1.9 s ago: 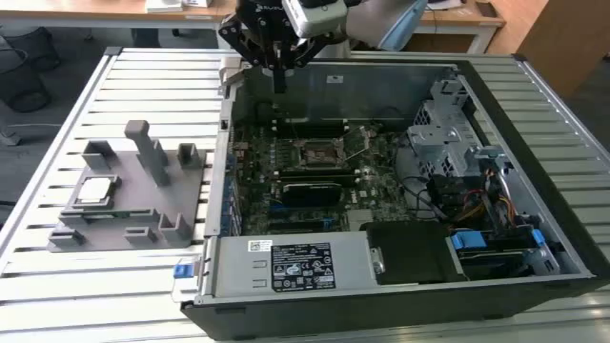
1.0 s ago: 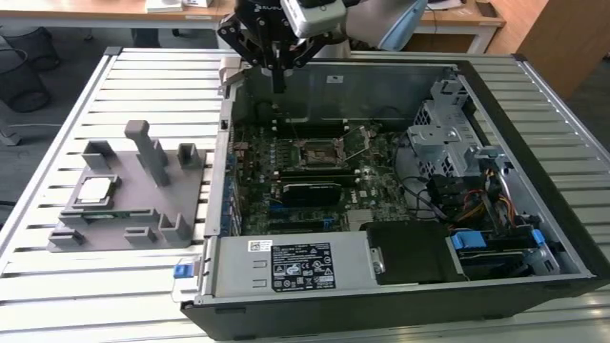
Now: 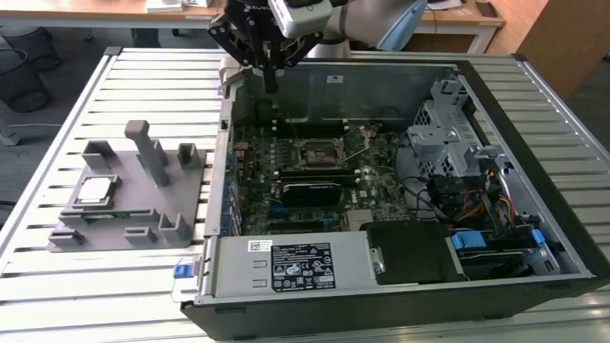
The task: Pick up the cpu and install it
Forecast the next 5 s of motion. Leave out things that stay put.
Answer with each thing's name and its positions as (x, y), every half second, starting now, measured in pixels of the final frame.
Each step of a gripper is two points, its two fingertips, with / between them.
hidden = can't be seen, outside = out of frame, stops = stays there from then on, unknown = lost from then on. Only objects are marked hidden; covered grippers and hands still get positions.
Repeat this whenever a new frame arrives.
gripper: (273, 95)/(272, 95) (269, 95)/(268, 95) (264, 95)/(264, 95) (261, 95)/(261, 95) (257, 95)/(256, 95) (249, 96)/(249, 95) (240, 96)/(239, 96) (230, 96)/(229, 96) (219, 96)/(219, 96) (209, 96)/(208, 96) (201, 96)/(201, 96)

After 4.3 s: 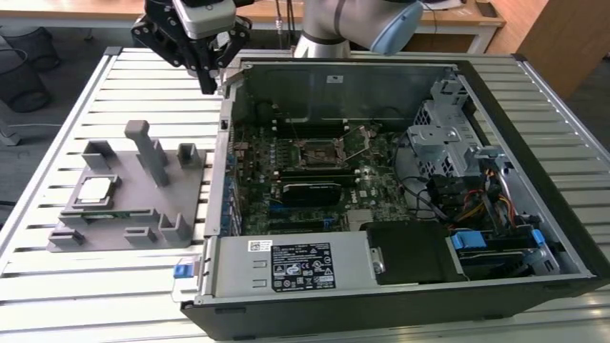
gripper: (213, 96)/(213, 96) (204, 96)/(203, 96) (196, 97)/(196, 97) (184, 97)/(184, 97) (173, 99)/(172, 99) (164, 100)/(163, 100) (158, 101)/(157, 101) (152, 102)/(151, 102) (146, 103)/(145, 103) (138, 104)/(138, 104) (129, 105)/(128, 105)

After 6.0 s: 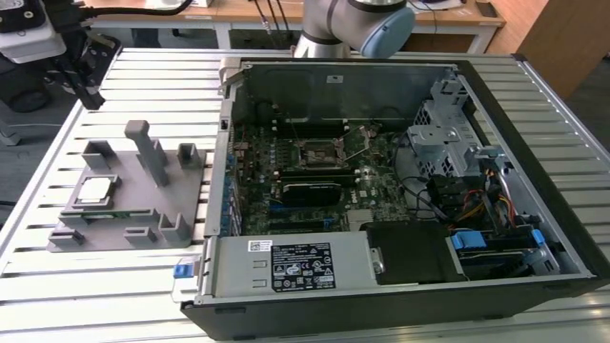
gripper: (101, 111)/(100, 111) (84, 113)/(84, 113) (67, 114)/(66, 114) (52, 115)/(51, 115) (38, 116)/(38, 116) (35, 119)/(34, 119) (37, 122)/(36, 122) (39, 127)/(39, 127) (42, 132)/(39, 132) (52, 137)/(35, 136) (61, 142)/(31, 141)

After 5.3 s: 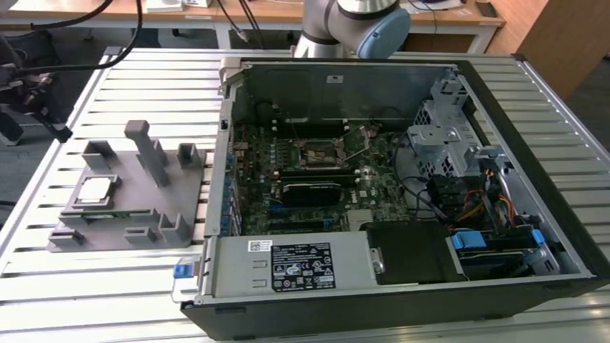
gripper: (68, 144)/(28, 142) (80, 147)/(36, 146) (83, 151)/(40, 149) (85, 154)/(43, 152) (86, 156)/(44, 154) (88, 157)/(46, 156) (90, 160)/(48, 158) (92, 162)/(51, 161) (94, 165)/(53, 163) (98, 167)/(58, 165) (102, 169)/(62, 168)

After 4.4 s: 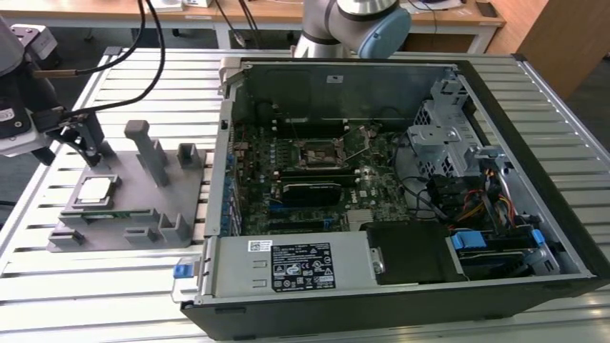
gripper: (97, 167)/(57, 165) (102, 169)/(62, 167) (104, 172)/(65, 171) (106, 176)/(67, 175) (108, 179)/(69, 178) (108, 181)/(69, 181) (109, 184)/(71, 183) (109, 186)/(72, 185) (110, 187)/(73, 187) (112, 189)/(75, 188) (114, 190)/(77, 189)

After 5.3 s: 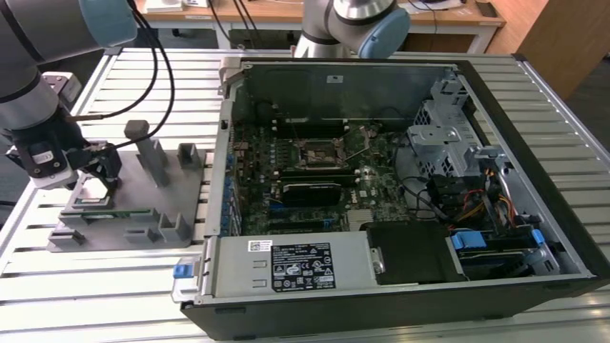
silver square CPU: (94, 189) (94, 189) (94, 189) (94, 189) (94, 188) (92, 186) (90, 183) (88, 181) (86, 179) (83, 176) (81, 173)
gripper: (114, 190)/(78, 190) (115, 192)/(79, 191) (115, 193)/(79, 193) (115, 194)/(79, 194) (112, 195)/(84, 195) (111, 194)/(84, 194) (109, 192)/(83, 192) (107, 189)/(79, 188) (105, 186)/(77, 186) (104, 185)/(76, 185) (102, 182)/(74, 182)

